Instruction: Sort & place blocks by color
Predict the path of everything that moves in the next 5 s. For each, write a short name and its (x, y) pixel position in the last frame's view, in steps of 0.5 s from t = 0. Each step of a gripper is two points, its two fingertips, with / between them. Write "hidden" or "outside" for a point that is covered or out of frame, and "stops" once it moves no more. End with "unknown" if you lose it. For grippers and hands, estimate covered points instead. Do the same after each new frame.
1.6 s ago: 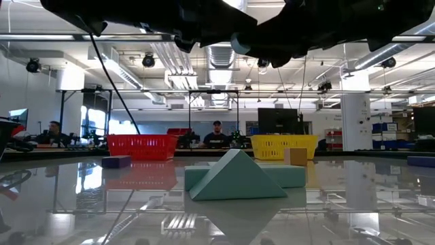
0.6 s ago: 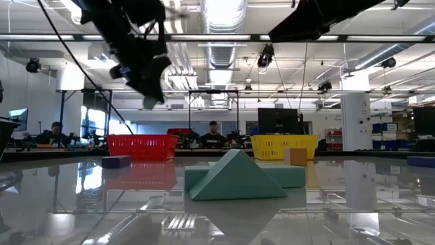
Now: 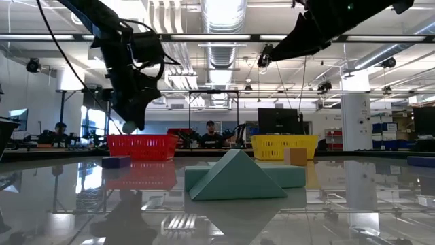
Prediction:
orange cube block: (295, 157) (295, 157) (295, 157) (295, 157) (295, 157) (295, 156) (296, 150) (275, 112) hidden hidden hidden
robot's left gripper: (134, 126)/(140, 127) (136, 124)/(146, 126) (182, 73)/(189, 66) (194, 49)/(198, 39) (194, 49)/(198, 39) (194, 49)/(199, 39) (194, 49)/(199, 39) (195, 48)/(199, 38) (195, 47)/(200, 37) (197, 44)/(202, 33) (198, 42)/(202, 32)
robot's right gripper: (271, 55)/(272, 58) (271, 58)/(273, 62) (288, 75)/(290, 88) (330, 131)/(321, 127) (299, 146)/(292, 141) (297, 154)/(292, 150) (294, 143)/(291, 141) (276, 109)/(274, 107) (283, 129)/(282, 128) (282, 134)/(282, 133) (282, 134)/(282, 133)

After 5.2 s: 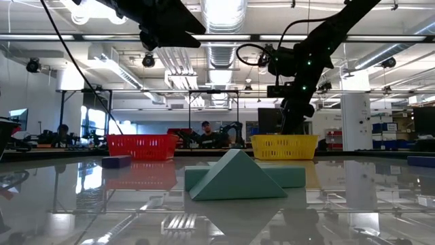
robot's left gripper: (198, 42)/(202, 32) (198, 42)/(202, 32) (201, 54)/(206, 44) (187, 87)/(195, 77) (135, 118)/(147, 113) (113, 143)/(124, 144) (113, 147)/(129, 148) (112, 150)/(133, 151) (110, 157)/(132, 159) (108, 162)/(130, 164) (120, 163)/(130, 163)
robot's right gripper: (282, 134)/(282, 133) (283, 135)/(282, 133) (283, 130)/(283, 129) (282, 105)/(282, 105) (274, 76)/(273, 80) (259, 62)/(257, 67) (261, 73)/(259, 78) (255, 70)/(252, 74) (257, 75)/(255, 79) stops

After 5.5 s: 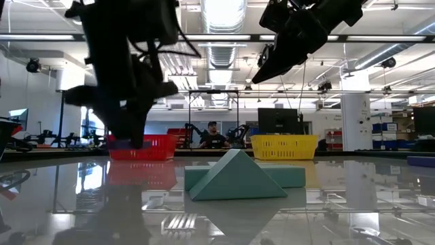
robot's left gripper: (130, 145)/(138, 145) (55, 47)/(45, 33) outside outside outside (56, 91)/(42, 88) (82, 92)/(69, 92) (92, 92)/(80, 93) (92, 92)/(81, 93) (94, 91)/(83, 92) (112, 84)/(106, 87)
robot's right gripper: (258, 77)/(255, 80) (259, 78)/(256, 81) (259, 78)/(256, 81) (259, 78)/(257, 81) (280, 71)/(278, 80) (391, 111)/(395, 111) outside outside outside outside outside

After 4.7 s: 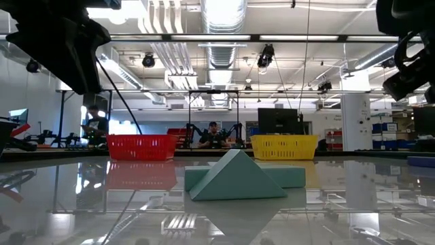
yellow-orange block: hidden hidden hidden hidden hidden (293, 85) (286, 102) hidden hidden hidden hidden
robot's left gripper: (97, 90)/(86, 91) (122, 80)/(118, 84) (124, 81)/(121, 86) (122, 88)/(119, 93) (132, 80)/(130, 86) (154, 76)/(156, 84) (153, 81)/(155, 88) (153, 81)/(155, 88) (153, 89)/(154, 95) (172, 85)/(171, 86) (214, 101)/(213, 100)
robot's right gripper: outside (432, 104)/(432, 104) outside outside outside (304, 92)/(309, 95) (279, 98)/(285, 100) (274, 137)/(280, 137) (269, 114)/(282, 117) (277, 78)/(282, 80) (273, 29)/(272, 31)

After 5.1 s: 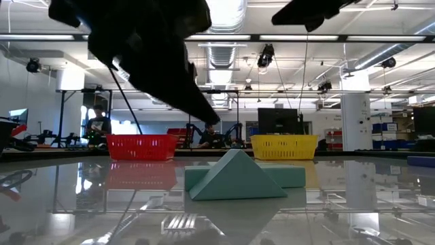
flat green block: (241, 167) (234, 167) (224, 167) (217, 166) (216, 166) (209, 164) (185, 140) (148, 113) (139, 127) hidden hidden
robot's left gripper: (217, 118)/(216, 118) (238, 161)/(238, 161) (218, 150)/(218, 150) (214, 139)/(215, 137) (212, 161)/(215, 168) (207, 169)/(208, 174) (175, 128)/(174, 131) (139, 108)/(142, 111) (140, 121)/(144, 124) (147, 120)/(153, 123) (172, 85)/(176, 84)
robot's right gripper: (275, 20)/(274, 21) (286, 21)/(286, 22) (287, 21)/(286, 22) (287, 22)/(287, 23) (288, 25)/(288, 25) (288, 25)/(288, 26) (289, 27)/(288, 27) (289, 27)/(289, 28) (289, 27)/(288, 28) (289, 27)/(288, 28) (296, 60)/(296, 61)

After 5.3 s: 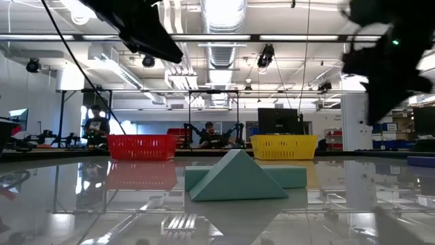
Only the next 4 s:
long purple block: (423, 161) (423, 161) (423, 161) (406, 154) (388, 146) (362, 128) (298, 69) (235, 10) (237, 17)
robot's left gripper: (179, 59)/(180, 55) (178, 58)/(180, 55) (178, 59)/(179, 55) (176, 62)/(177, 59) (177, 64)/(178, 61) (193, 50)/(196, 42) (217, 27)/(221, 13) (225, 8)/outside (223, 3)/outside
robot's right gripper: (371, 122)/(371, 122) (416, 138)/(417, 137) (424, 146)/outside outside (429, 165)/(434, 163) (344, 122)/(347, 123) (252, 14)/(250, 19) (239, 1)/(238, 8) (239, 17)/(239, 22)

